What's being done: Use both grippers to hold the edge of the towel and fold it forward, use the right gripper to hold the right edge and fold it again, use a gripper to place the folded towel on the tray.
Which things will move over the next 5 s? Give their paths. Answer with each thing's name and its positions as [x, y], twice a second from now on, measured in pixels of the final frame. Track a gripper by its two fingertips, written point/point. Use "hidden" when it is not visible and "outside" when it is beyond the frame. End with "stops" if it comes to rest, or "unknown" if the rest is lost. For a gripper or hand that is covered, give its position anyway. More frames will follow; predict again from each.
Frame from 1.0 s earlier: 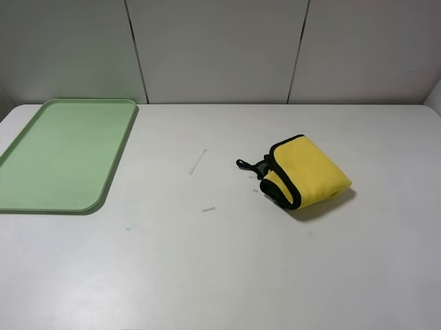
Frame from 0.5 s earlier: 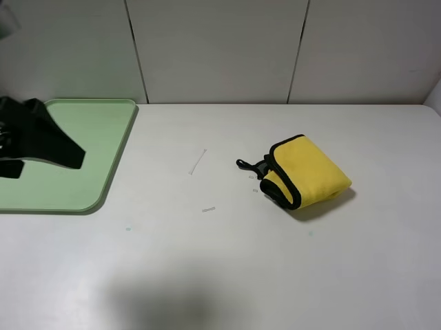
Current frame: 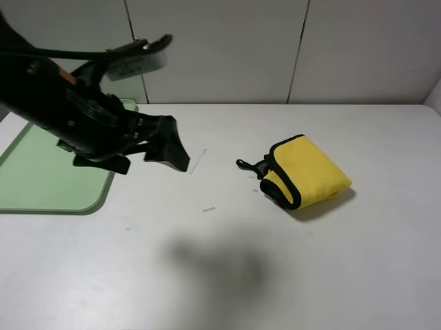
yellow towel with black trim: [304, 172] [304, 172] [304, 172] [304, 172] [304, 172] [304, 173] [290, 173] [256, 171] [222, 169] [187, 163] [145, 146]
left gripper: [186, 171]/[125, 173] [254, 176]/[198, 174] [286, 179]/[238, 174] [293, 187]/[251, 180] [294, 192]/[261, 182] [292, 192]/[274, 184] [275, 182]/[268, 180] [245, 169]/[238, 167] [214, 156]/[207, 155] [181, 142]/[174, 140] [138, 125]/[132, 123]

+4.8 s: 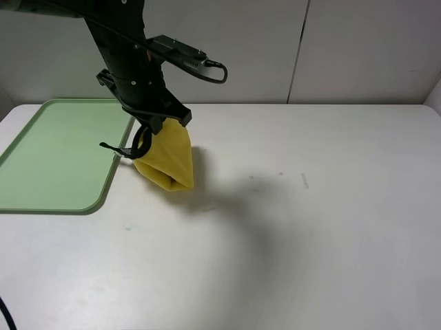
yellow towel with black trim: [163, 154] [117, 134] [83, 135] [71, 147] [67, 154] [65, 159] stops
left gripper: [158, 133]/[152, 131] [109, 115]/[102, 112] [68, 120]/[61, 117] [50, 138]/[43, 135] [48, 140]/[25, 138] [54, 132]/[1, 131] outside outside outside outside outside

